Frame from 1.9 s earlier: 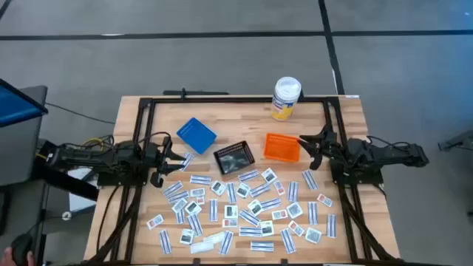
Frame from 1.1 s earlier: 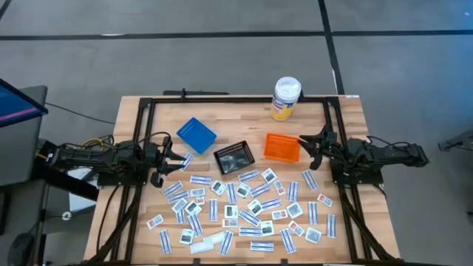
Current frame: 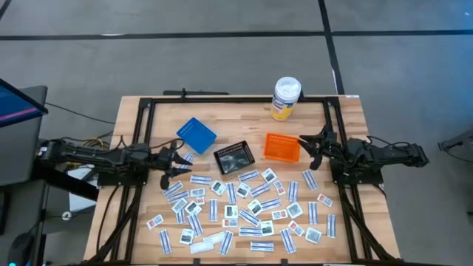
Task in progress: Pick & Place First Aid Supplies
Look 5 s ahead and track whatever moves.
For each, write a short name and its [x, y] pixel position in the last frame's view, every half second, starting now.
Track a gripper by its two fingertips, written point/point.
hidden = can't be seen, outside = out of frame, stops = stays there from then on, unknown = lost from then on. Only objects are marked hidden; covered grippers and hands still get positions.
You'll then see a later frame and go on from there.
robot's left gripper: [193, 165]/[192, 171] [192, 159]/[192, 165] [190, 136]/[191, 142] [189, 136]/[192, 142] [179, 151]/[182, 155] [180, 154]/[183, 158] [183, 154]/[186, 158] [183, 156]/[185, 158] [186, 156]/[186, 156] [187, 155]/[187, 156] [185, 152]/[188, 156]
robot's right gripper: [298, 140]/[300, 136] [303, 134]/[304, 130] [326, 111]/[329, 108] [331, 107]/[333, 103] [305, 104]/[308, 100] [289, 102]/[292, 98] [274, 109]/[277, 105] [260, 116]/[262, 112] [244, 118]/[246, 114] [237, 122]/[239, 118] [238, 123]/[240, 118]

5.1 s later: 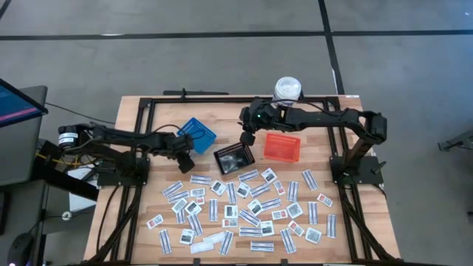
blue and white wrapped bandage: hidden [186, 160] [191, 157] [205, 145] [208, 129] [208, 128] [207, 127] [207, 126] [209, 126] [210, 126] [213, 125]
robot's left gripper: [184, 152]/[187, 157] [186, 160]/[186, 161] [191, 159]/[191, 159] [209, 138]/[209, 139] [209, 118]/[209, 118] [209, 116]/[209, 117] [209, 116]/[209, 117] [209, 116]/[209, 116] [211, 118]/[211, 119] stops
robot's right gripper: [238, 123]/[240, 118] [238, 123]/[240, 118] [238, 122]/[239, 118] [226, 125]/[227, 120] [215, 123]/[216, 118] [214, 120]/[215, 115] [213, 121]/[214, 115] [213, 121]/[214, 115] [212, 119]/[214, 114] stops

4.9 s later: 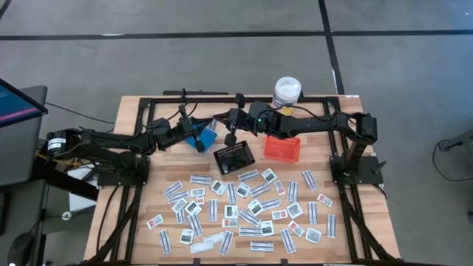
blue and white wrapped bandage: [212, 126] [218, 121] [222, 126] stops
robot's left gripper: [213, 119]/[213, 119] [212, 118]/[213, 120] [213, 118]/[216, 126] [216, 122]/[219, 131] [216, 122]/[219, 131] [217, 122]/[219, 129] [222, 124]/[223, 129] stops
robot's right gripper: [213, 117]/[213, 116] [218, 113]/[218, 113] [221, 120]/[221, 120] [221, 125]/[221, 125] [218, 127]/[218, 127] [217, 126]/[217, 126] [218, 127]/[218, 127] [218, 127]/[218, 127] [218, 127]/[218, 127] [220, 122]/[220, 122] [220, 122]/[220, 122]

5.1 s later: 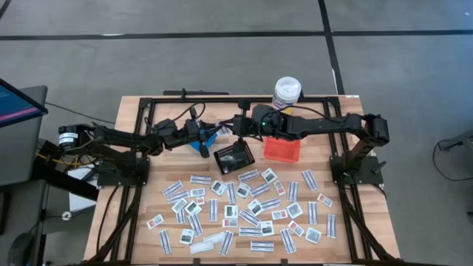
blue and white wrapped bandage: [222, 130] [225, 129] [225, 127] [223, 128] [222, 129] [222, 130] [223, 130] [223, 128] [222, 126] [215, 119] [203, 123]
robot's left gripper: [222, 126]/[222, 127] [222, 126]/[222, 127] [222, 126]/[222, 126] [221, 123]/[223, 128] [223, 130]/[223, 130] [223, 128]/[223, 129] [223, 128]/[223, 128] [222, 126]/[222, 126] [222, 126]/[222, 126] [214, 116]/[214, 116] [203, 119]/[203, 119]

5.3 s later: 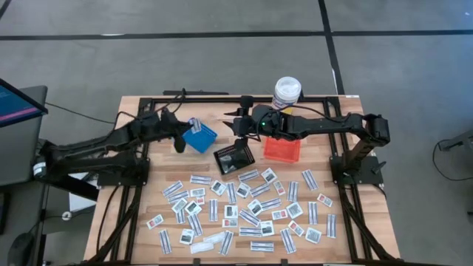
blue and white wrapped bandage: [195, 126] [197, 136] [200, 139] [202, 141] [202, 141] [202, 141] hidden [202, 141] stops
robot's left gripper: [193, 125]/[193, 125] [196, 135]/[196, 135] [199, 137]/[199, 138] [199, 136]/[199, 136] [197, 128]/[198, 130] [213, 131]/[214, 133] [219, 150]/[218, 155] [198, 152]/[199, 156] [182, 180]/[183, 183] [176, 178]/[177, 182] [176, 178]/[177, 181]
robot's right gripper: [223, 121]/[224, 115] [223, 122]/[224, 115] [223, 122]/[224, 115] [223, 122]/[224, 115] [223, 122]/[224, 115] [223, 122]/[224, 115] [224, 121]/[225, 114] [253, 123]/[253, 119] [246, 134]/[246, 130] [242, 139]/[241, 134] [242, 139]/[242, 135]

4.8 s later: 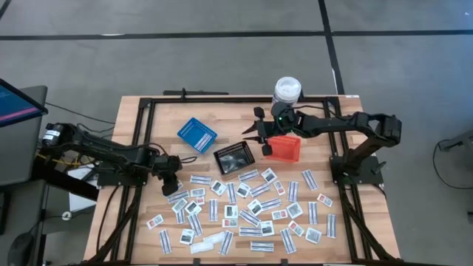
blue and white wrapped bandage: [174, 187] [178, 174] [186, 161] [194, 143] [196, 135] stops
robot's left gripper: [176, 179]/[176, 183] [182, 170]/[182, 170] [192, 157]/[192, 157] [197, 129]/[197, 130] [195, 127]/[195, 127] [197, 132]/[197, 132] [204, 131]/[205, 133] [210, 165]/[210, 169] [207, 176]/[207, 182] [207, 178]/[206, 180] [207, 177]/[207, 177]

